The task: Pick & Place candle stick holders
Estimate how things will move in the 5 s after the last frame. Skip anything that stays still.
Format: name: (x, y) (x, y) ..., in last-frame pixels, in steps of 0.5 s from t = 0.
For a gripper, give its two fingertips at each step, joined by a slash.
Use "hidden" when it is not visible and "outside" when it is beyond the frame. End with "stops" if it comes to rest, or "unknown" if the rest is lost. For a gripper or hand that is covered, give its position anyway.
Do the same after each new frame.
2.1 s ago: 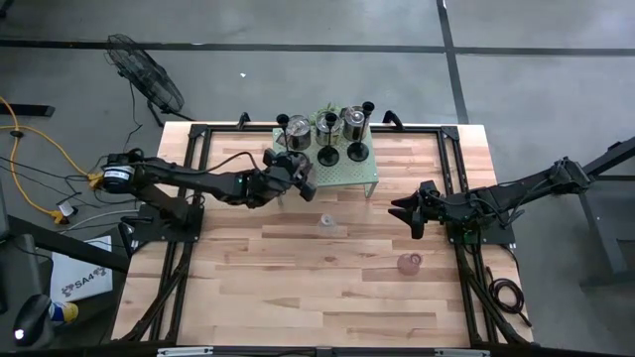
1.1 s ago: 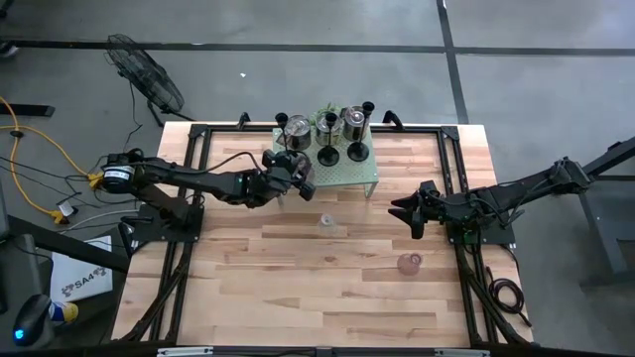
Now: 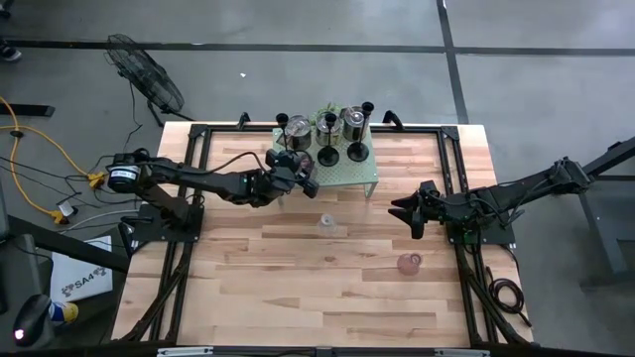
robot's left gripper: (307, 158)/(314, 163) (306, 157)/(317, 167) (300, 153)/(316, 166) (298, 176)/(312, 192) (304, 210)/(314, 229) (317, 220)/(326, 238) (312, 217)/(322, 234) (322, 215)/(333, 231) (328, 211)/(339, 225) (331, 216)/(337, 223) (336, 218)/(340, 224)

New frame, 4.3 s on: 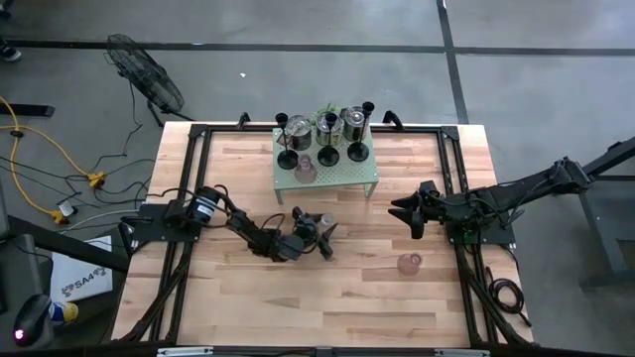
clear glass candlestick holder: (326, 225) (329, 226) (338, 225) (340, 197) (338, 174) (338, 170) stops
robot's left gripper: (330, 214)/(337, 223) (332, 216)/(336, 222) (347, 217)/(351, 224) (345, 184)/(352, 188) (334, 160)/(343, 163) (336, 158)/(344, 160) stops

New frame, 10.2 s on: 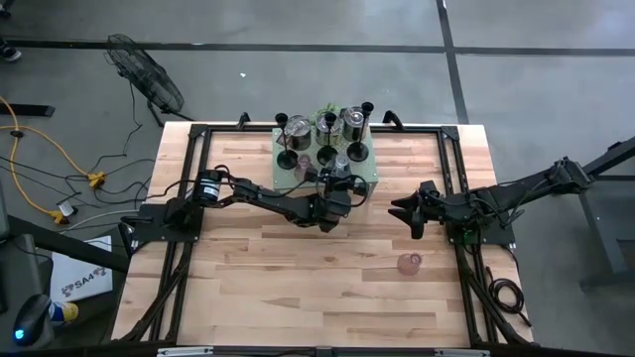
robot's left gripper: (335, 154)/(344, 157) (335, 154)/(344, 157) (336, 154)/(349, 159) (332, 153)/(348, 158) (331, 148)/(347, 153) (333, 144)/(348, 150) (335, 142)/(350, 149) (336, 140)/(352, 147) (339, 137)/(354, 145) (343, 135)/(357, 143) (344, 138)/(359, 147)

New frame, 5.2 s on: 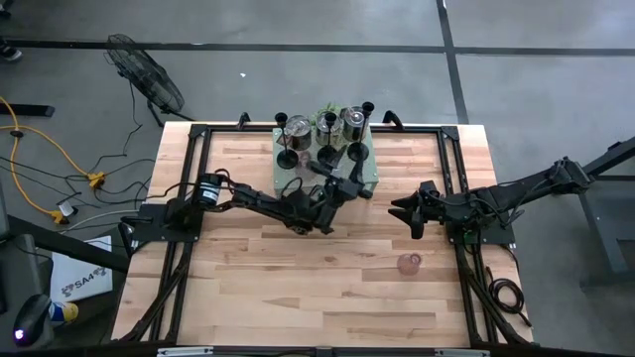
robot's left gripper: (346, 145)/(361, 154) (353, 178)/(358, 183) (348, 191)/(348, 191) (347, 196)/(347, 196) (349, 194)/(349, 194) (341, 190)/(341, 190) (342, 185)/(342, 185) (336, 178)/(336, 178) (333, 176)/(333, 176) (335, 188)/(335, 188) (315, 192)/(315, 192)

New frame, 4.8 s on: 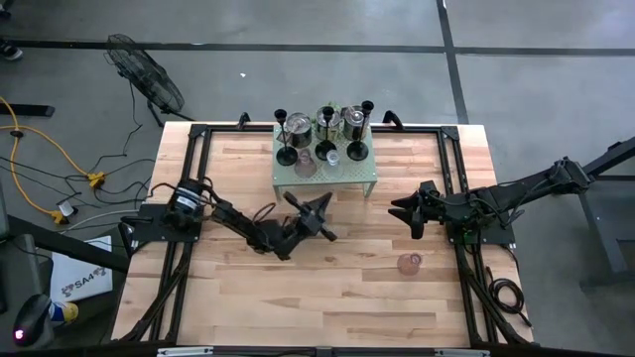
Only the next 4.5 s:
robot's left gripper: (332, 193)/(332, 193) (294, 203)/(294, 203) (281, 212)/(281, 212) (262, 208)/(262, 208) (252, 209)/(252, 209) (248, 209)/(248, 209) (251, 211)/(251, 211) (254, 207)/(254, 207) stops

